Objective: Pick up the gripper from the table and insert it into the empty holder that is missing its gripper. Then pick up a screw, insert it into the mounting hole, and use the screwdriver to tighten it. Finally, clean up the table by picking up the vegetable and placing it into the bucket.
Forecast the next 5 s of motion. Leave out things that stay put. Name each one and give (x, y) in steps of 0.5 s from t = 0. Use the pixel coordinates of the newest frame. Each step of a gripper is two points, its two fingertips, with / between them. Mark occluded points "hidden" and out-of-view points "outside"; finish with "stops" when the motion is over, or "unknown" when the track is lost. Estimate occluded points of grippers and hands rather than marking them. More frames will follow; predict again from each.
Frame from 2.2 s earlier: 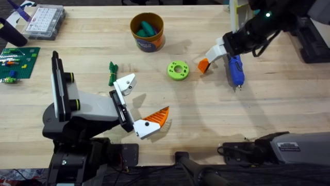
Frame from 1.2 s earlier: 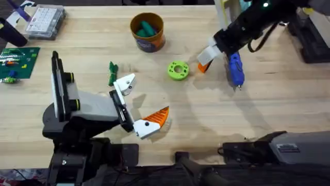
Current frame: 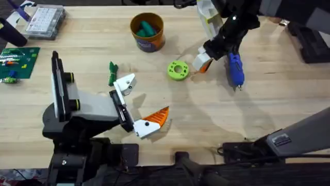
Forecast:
orange ribbed gripper finger: (207, 64) (206, 64) (206, 64) (209, 60) (217, 47) (224, 36) (219, 31) (203, 30) (184, 35) (172, 39) (167, 51)
robot's right gripper: (199, 69)/(215, 59) (202, 69)/(211, 63) (206, 65)/(206, 65) (209, 67)/(209, 67) (225, 45)/(225, 45) (229, 41)/(229, 41) (225, 35)/(225, 35) (214, 35)/(214, 35) (192, 40)/(192, 40) (181, 44)/(181, 44) (176, 50)/(176, 50)

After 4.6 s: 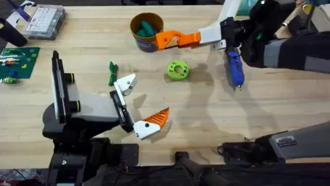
orange ribbed gripper finger: (170, 40) (167, 54) (162, 67) (158, 77) (156, 81) (152, 83) (149, 85) (146, 87) (145, 85) stops
robot's right gripper: (180, 43)/(180, 43) (176, 56)/(176, 56) (171, 76)/(171, 76) (169, 78)/(169, 78) (166, 81)/(166, 81) (162, 83)/(162, 83) (157, 89)/(157, 89) (156, 87)/(156, 87) (155, 86)/(155, 86) stops

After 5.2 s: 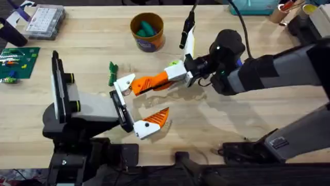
orange ribbed gripper finger: (144, 85) (142, 85) (139, 85) (135, 82) stops
robot's right gripper: (153, 85)/(153, 85) (150, 85)/(150, 85) (147, 85)/(147, 85) (141, 82)/(141, 82) (140, 82)/(140, 82) (140, 82)/(140, 82) (136, 76)/(141, 87) (137, 76)/(141, 87) (166, 53)/(169, 68) (192, 62)/(204, 71) (199, 70)/(220, 61)

